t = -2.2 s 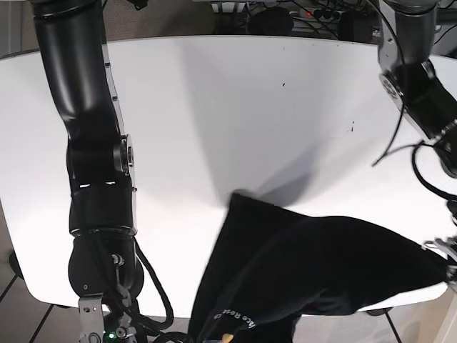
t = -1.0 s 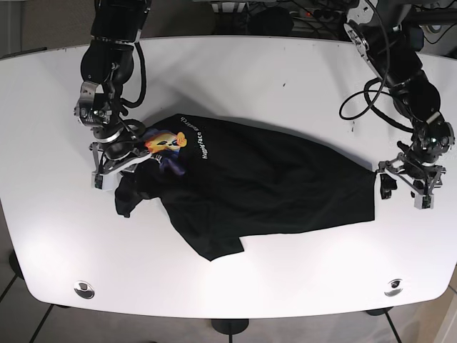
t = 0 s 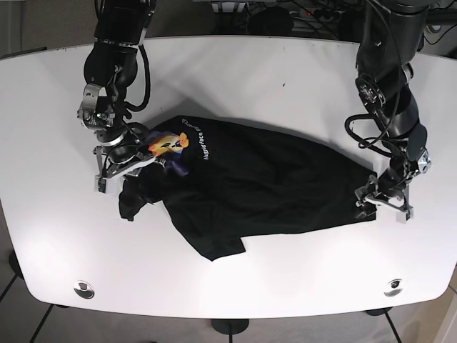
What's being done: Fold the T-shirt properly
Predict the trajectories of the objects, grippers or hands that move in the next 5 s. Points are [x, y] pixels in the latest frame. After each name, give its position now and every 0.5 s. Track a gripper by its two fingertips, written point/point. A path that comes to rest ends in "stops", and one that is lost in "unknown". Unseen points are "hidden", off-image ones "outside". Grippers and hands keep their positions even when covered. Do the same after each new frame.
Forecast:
black printed T-shirt: [243, 182] [241, 182] [257, 213] [314, 314] [278, 218] [271, 161] [273, 148] stops
robot's left gripper: [381, 208]/[361, 218] [352, 216]/[350, 217] [402, 256]/[401, 256] outside [455, 236]/[454, 237] [436, 150]/[434, 150] [441, 146]/[440, 147] stops
robot's right gripper: [144, 189]/[140, 188] [143, 188]/[140, 187] [137, 243]/[134, 242] outside [131, 234]/[128, 232] [136, 144]/[127, 138] [173, 167]/[144, 169] [212, 160]/[184, 174] [221, 170]/[195, 186] [217, 158]/[202, 169] [190, 173]/[189, 173]

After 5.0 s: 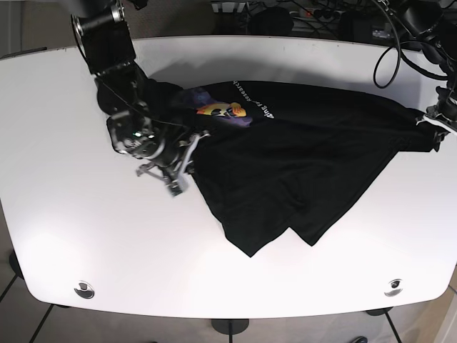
black printed T-shirt: [273, 148] [251, 210] [258, 271] [289, 252] [279, 218] [269, 185] [263, 163] [263, 161] stops
robot's left gripper: [439, 148]/[438, 148] [424, 279]/[422, 279] outside [434, 226]/[433, 226] [415, 126]/[414, 126] [415, 110]/[413, 110] [415, 111]/[414, 111] [426, 108]/[425, 108] [424, 131]/[423, 131] [410, 141]/[408, 141] [440, 129]/[418, 129]
robot's right gripper: [190, 173]/[189, 173] [135, 278]/[134, 278] outside [112, 212]/[110, 212] [107, 125]/[106, 125] [133, 117]/[106, 120] [169, 126]/[151, 130] [133, 102]/[132, 102] [123, 122]/[121, 122] [123, 123]/[115, 124] [122, 92]/[95, 96]

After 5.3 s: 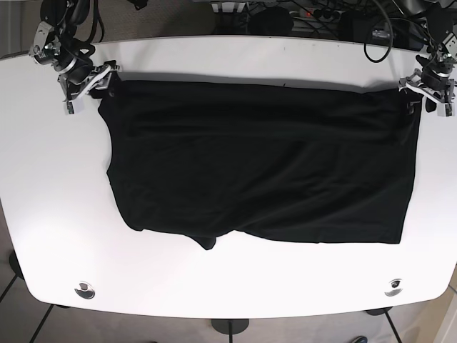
black printed T-shirt: [263, 159] [262, 143] [260, 122] [258, 121] [258, 121] [258, 122] [258, 123] [258, 131] [253, 129] [247, 115] [244, 109]
robot's left gripper: [430, 116]/[409, 117] [420, 94]/[418, 95] [436, 76]/[415, 77] outside/[446, 122] [409, 190]/[385, 188] [418, 206]/[393, 215] [420, 198]/[396, 207] [386, 210]/[385, 210] [407, 233]/[406, 233] [421, 165]/[420, 165] [434, 130]/[412, 131]
robot's right gripper: [119, 94]/[103, 95] [104, 84]/[102, 85] [102, 67]/[80, 70] [96, 107]/[65, 112] [127, 196]/[99, 201] [134, 197]/[132, 198] [135, 195]/[133, 195] [135, 195]/[133, 195] [112, 213]/[110, 213] [101, 147]/[99, 147] [113, 104]/[86, 109]

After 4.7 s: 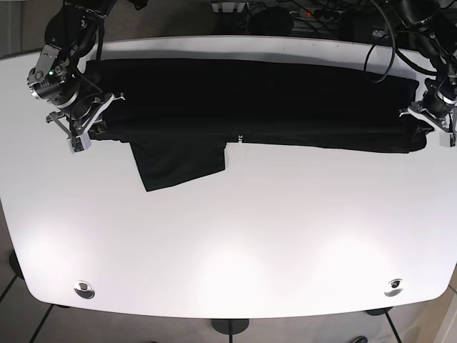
black printed T-shirt: [244, 109] [244, 109] [244, 109] [244, 106] [242, 102] [239, 100] [240, 129] [237, 127] [230, 128] [197, 133] [195, 133]
robot's left gripper: [418, 144]/[418, 144] [440, 151]/[416, 150] [398, 127]/[380, 126] [398, 127]/[380, 126] [397, 127]/[379, 126] [398, 127]/[380, 126] [398, 143]/[381, 144] [407, 132]/[385, 136] [382, 153]/[378, 152] [254, 153]/[250, 152] [197, 156]/[180, 144]
robot's right gripper: [102, 130]/[100, 131] [109, 127]/[80, 131] [155, 164]/[131, 164] [155, 155]/[153, 155] [121, 102]/[104, 103] [140, 94]/[130, 97] [144, 123]/[135, 124] [140, 119]/[131, 121] [145, 120]/[136, 121] [146, 120]/[137, 121] [144, 124]/[135, 125]

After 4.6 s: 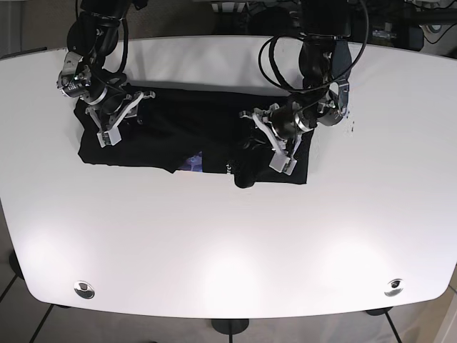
black printed T-shirt: [195, 133] [195, 133] [195, 133] [198, 130] [197, 147] [204, 152] [214, 153] [221, 152] stops
robot's left gripper: [245, 153]/[241, 152] [206, 161]/[189, 150] [285, 151]/[282, 149] [293, 140]/[290, 139] [263, 135]/[260, 134] [243, 131]/[240, 129] [242, 134]/[239, 132] [296, 146]/[293, 145] [328, 150]/[324, 149] [265, 157]/[261, 155] [264, 135]/[261, 133]
robot's right gripper: [146, 120]/[137, 121] [133, 128]/[123, 129] [94, 126]/[72, 116] [109, 127]/[101, 123] [127, 159]/[125, 160] [206, 172]/[204, 173] [252, 168]/[249, 169] [264, 163]/[247, 168] [234, 149]/[214, 158] [203, 173]/[186, 178] [177, 189]/[173, 189]

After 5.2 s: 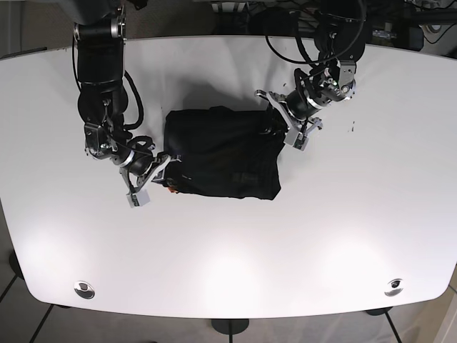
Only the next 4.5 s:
black printed T-shirt: [223, 153] [244, 174] [260, 180] [265, 182] [420, 159] [446, 130] stops
robot's left gripper: [271, 139]/[268, 138] [292, 207]/[289, 206] [296, 238]/[277, 229] [274, 192]/[245, 183] [423, 151]/[399, 147] [448, 152]/[429, 142] [347, 132]/[321, 127] [321, 8]/[295, 5] outside [309, 3]/[289, 4]
robot's right gripper: [177, 182]/[173, 183] [196, 144]/[192, 146] [228, 138]/[224, 140] [174, 160]/[169, 161] [175, 168]/[170, 169] [165, 148]/[160, 149] [134, 110]/[129, 111] [127, 16]/[122, 16] outside [148, 10]/[144, 10]

